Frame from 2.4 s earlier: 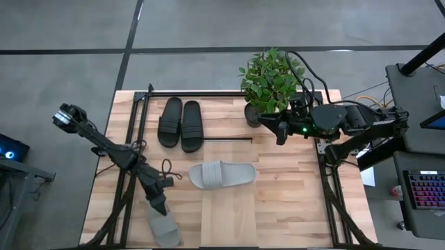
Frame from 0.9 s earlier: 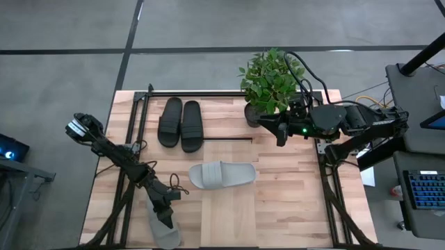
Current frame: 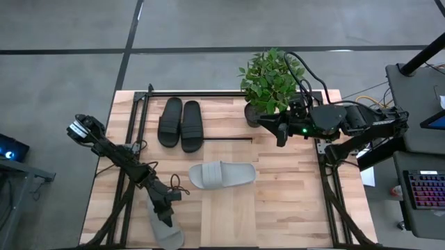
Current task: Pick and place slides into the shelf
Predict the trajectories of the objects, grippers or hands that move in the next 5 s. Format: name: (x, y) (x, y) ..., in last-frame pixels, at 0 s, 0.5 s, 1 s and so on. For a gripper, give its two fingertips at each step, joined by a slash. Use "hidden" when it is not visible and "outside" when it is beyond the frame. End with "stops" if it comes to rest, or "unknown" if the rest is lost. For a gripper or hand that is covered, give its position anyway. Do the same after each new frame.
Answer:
light gray slide sandal: (163, 221) (160, 219) (156, 217) (154, 211) (157, 200) (163, 187) (170, 180) (177, 178) (179, 173) (186, 178) (189, 181)
robot's left gripper: (171, 228)/(171, 228) (168, 230)/(168, 230) (162, 225)/(162, 225) (160, 219)/(160, 219) (162, 209)/(162, 209) (165, 200)/(165, 200) (166, 193)/(166, 193) (172, 195)/(172, 195) (175, 190)/(175, 190) (182, 196)/(182, 196) (183, 197)/(183, 197)
robot's right gripper: (257, 120)/(260, 117) (257, 121)/(260, 117) (258, 121)/(261, 117) (258, 119)/(261, 116) (257, 118)/(260, 116) (250, 127)/(253, 126) (237, 137)/(240, 135) (232, 134)/(236, 132) (221, 140)/(225, 137) (207, 147)/(211, 143) (206, 145)/(211, 140)

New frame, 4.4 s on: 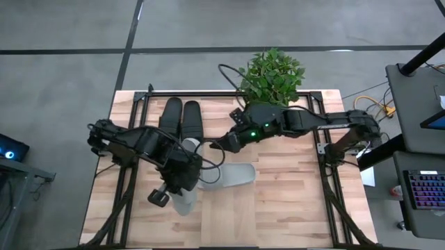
light gray slide sandal: (186, 177) (189, 181) (191, 181) stops
robot's left gripper: (181, 194)/(181, 194) (183, 197)/(183, 197) (182, 198)/(182, 198) (184, 199)/(184, 199) (185, 199)/(185, 199) (185, 199)/(185, 199) (185, 198)/(185, 198) (187, 196)/(186, 198) (192, 191)/(184, 201) (194, 190)/(185, 203) (194, 184)/(185, 198)
robot's right gripper: (210, 146)/(214, 142) (206, 147)/(211, 142) (206, 145)/(211, 140) (203, 148)/(208, 144) (201, 155)/(206, 151) (201, 155)/(205, 152) (202, 155)/(204, 153) stops

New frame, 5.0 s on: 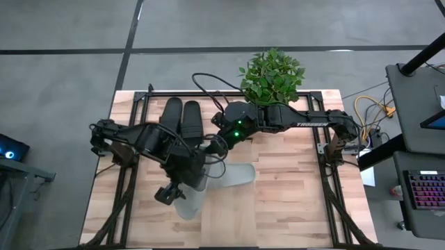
light gray slide sandal: (194, 182) (194, 179) (194, 166) (198, 151) (214, 135) (217, 127) (220, 133) (227, 131) (224, 135) (221, 140) (220, 141)
robot's left gripper: (194, 184)/(185, 198) (197, 167)/(190, 182) (190, 142)/(188, 159) (192, 131)/(192, 147) stops
robot's right gripper: (204, 152)/(205, 152) (204, 150)/(205, 149) (204, 139)/(205, 138) (212, 125)/(213, 125) (234, 110)/(235, 110) (240, 108)/(241, 107) (245, 116)/(246, 115) (255, 118)/(256, 118) (250, 127)/(250, 127) (249, 131)/(249, 131) (250, 134)/(250, 134)

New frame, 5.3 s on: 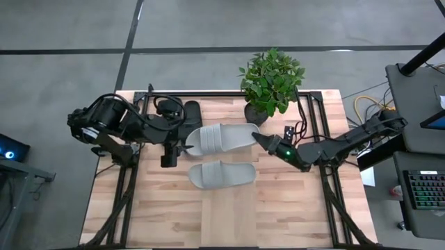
light gray slide sandal: (222, 139) (227, 143) (227, 143) (225, 146) (223, 147) (222, 148) (222, 148) (222, 148) (222, 148) (222, 149) (222, 154)
robot's right gripper: (252, 133)/(252, 134) (256, 139)/(256, 139) (256, 139)/(256, 140) (253, 142)/(253, 143) (251, 144)/(251, 144) (249, 144)/(249, 144) (249, 144)/(249, 145) (249, 145)/(249, 145) (248, 147)/(249, 147) (249, 148)/(249, 148) (247, 154)/(248, 154)

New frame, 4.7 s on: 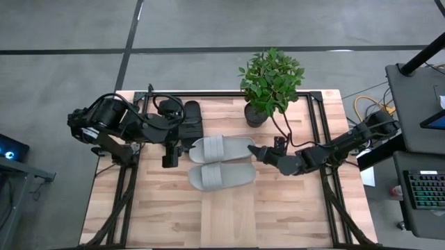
light gray slide sandal: (222, 149) (222, 157) stops
light gray slide sandal: (222, 176) (223, 183) stops
robot's left gripper: (195, 128)/(195, 144) (195, 127)/(195, 144) (196, 127)/(196, 144) (195, 127)/(196, 144) (196, 131)/(197, 147) (197, 134)/(197, 150) stops
robot's right gripper: (248, 149)/(249, 149) (247, 155)/(248, 155) (249, 151)/(250, 152) (249, 151)/(251, 152) (248, 152)/(252, 154) (249, 152)/(253, 155) (252, 151)/(256, 153) (254, 162)/(257, 162) (246, 172)/(251, 169) (230, 185)/(236, 180) (223, 186)/(229, 183)

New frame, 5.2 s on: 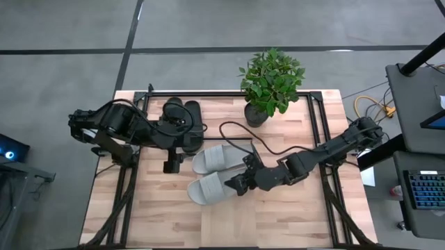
robot's right gripper: (225, 183)/(231, 179) (225, 176)/(232, 173) (225, 177)/(232, 174) (217, 189)/(224, 185) (214, 186)/(221, 182) (211, 187)/(218, 183) (215, 184)/(215, 184) (215, 179)/(215, 179) (216, 181)/(217, 181) (217, 178)/(217, 178) (216, 171)/(216, 171)

